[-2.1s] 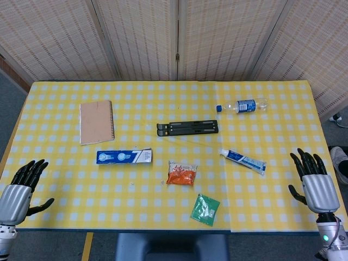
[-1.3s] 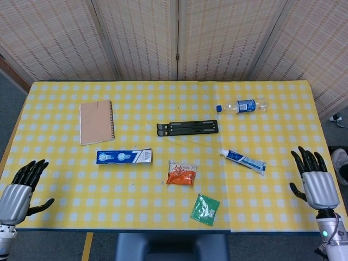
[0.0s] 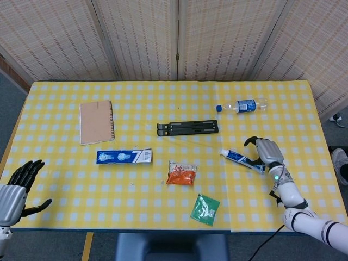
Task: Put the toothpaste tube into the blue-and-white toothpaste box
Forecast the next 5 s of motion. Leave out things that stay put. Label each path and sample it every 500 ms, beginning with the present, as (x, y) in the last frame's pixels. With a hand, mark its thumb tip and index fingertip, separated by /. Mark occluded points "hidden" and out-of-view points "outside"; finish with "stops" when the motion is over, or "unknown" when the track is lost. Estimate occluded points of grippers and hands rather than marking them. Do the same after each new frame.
toothpaste tube: (244, 161) (244, 161) (244, 161) (242, 161) (242, 162) (242, 162) (243, 162) (243, 157) (243, 150) (247, 142) (249, 138)
left robot hand: (52, 200)/(45, 163) (50, 202)/(42, 164) (47, 204)/(39, 165) (46, 205)/(37, 166) (45, 204)/(35, 165) (44, 203)/(34, 164) (43, 203)/(32, 164) (44, 203)/(34, 164) (48, 202)/(39, 164) (57, 202)/(52, 164) (77, 199)/(80, 161)
right robot hand: (248, 163)/(244, 145) (241, 164)/(240, 149) (238, 164)/(238, 150) (235, 163)/(235, 150) (233, 162)/(233, 148) (231, 162)/(231, 148) (230, 161)/(230, 150) (234, 157)/(235, 145) (239, 150)/(243, 137) (246, 142)/(252, 130) (250, 138)/(256, 125)

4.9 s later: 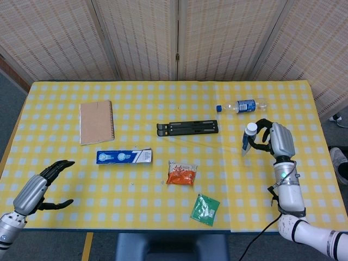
toothpaste tube: (249, 139) (252, 136) (256, 134) (256, 132) (258, 130) (258, 130) (251, 126) (234, 118) (204, 114) (184, 116) (179, 117)
blue-and-white toothpaste box: (124, 157) (124, 157) (124, 157) (124, 157) (124, 157) (124, 159) (126, 159) (130, 159) (139, 156) (145, 156) (144, 155)
left robot hand: (73, 201)/(75, 162) (96, 191)/(104, 159) (109, 177)/(120, 146) (120, 171)/(130, 143) (125, 168)/(133, 146) (127, 167)/(132, 149) (129, 167)/(131, 148) (133, 167)/(133, 146) (142, 164)/(140, 143) (147, 164)/(146, 142) (147, 162)/(145, 141)
right robot hand: (249, 138)/(256, 126) (252, 135)/(259, 122) (256, 133)/(263, 120) (256, 130)/(263, 117) (258, 129)/(265, 116) (258, 129)/(266, 116) (252, 126)/(260, 112) (238, 117)/(248, 101) (211, 114)/(222, 95) (190, 117)/(200, 96) (184, 116)/(194, 95)

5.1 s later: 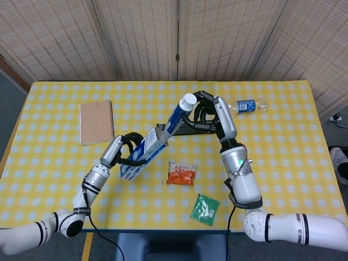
toothpaste tube: (179, 117) (179, 116) (174, 117) (171, 118) (171, 117) (168, 117) (169, 119) (144, 131) hidden hidden hidden
blue-and-white toothpaste box: (144, 154) (143, 154) (145, 155) (145, 152) (140, 147) (143, 150) (145, 151) (139, 143) (139, 144) (127, 167) (115, 170)
left robot hand: (146, 162)/(144, 140) (146, 162)/(144, 140) (148, 162)/(145, 140) (147, 160)/(144, 137) (142, 156)/(138, 133) (145, 159)/(141, 135) (148, 159)/(144, 136) (141, 152)/(136, 128) (140, 153)/(134, 129) (130, 177)/(133, 156) (117, 178)/(123, 160)
right robot hand: (183, 116)/(194, 95) (183, 115)/(194, 94) (179, 117)/(189, 95) (175, 119)/(185, 97) (179, 117)/(190, 96) (174, 115)/(186, 95) (168, 120)/(175, 83) (169, 123)/(175, 82) (182, 125)/(186, 80) (227, 152)/(228, 115) (258, 171)/(254, 139)

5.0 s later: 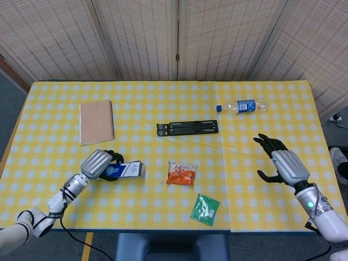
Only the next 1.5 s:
left robot hand: (117, 178)/(123, 160) (112, 178)/(122, 149) (86, 184)/(87, 147) (52, 192)/(46, 156)
right robot hand: (258, 171)/(254, 139) (258, 170)/(254, 138) (271, 173)/(270, 141) (287, 178)/(289, 147)

